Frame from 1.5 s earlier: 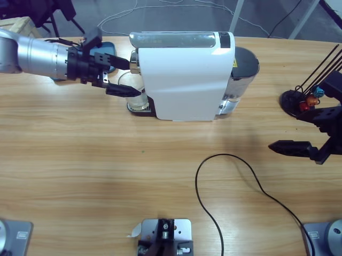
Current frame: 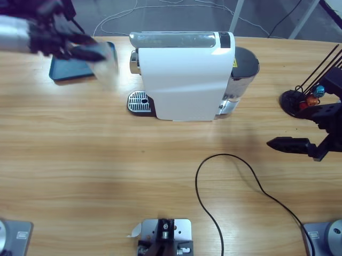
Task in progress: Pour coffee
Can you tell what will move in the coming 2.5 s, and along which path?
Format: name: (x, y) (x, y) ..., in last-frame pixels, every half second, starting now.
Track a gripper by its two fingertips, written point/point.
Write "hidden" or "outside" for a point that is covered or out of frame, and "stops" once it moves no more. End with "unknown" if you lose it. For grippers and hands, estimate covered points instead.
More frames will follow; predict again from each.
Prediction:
clear glass cup: (104, 66) (93, 61) (82, 55) (73, 51) stops
robot's left gripper: (92, 35)/(92, 35) (54, 8)/(54, 8) (58, 13)/(58, 13) (49, 19)/(69, 26) (32, 9)/(54, 16) (40, 59)/(40, 71)
robot's right gripper: (253, 86)/(278, 59) (252, 86)/(277, 59) (248, 87)/(273, 60) (249, 88)/(273, 62) (249, 87)/(274, 61) (269, 75)/(298, 49)

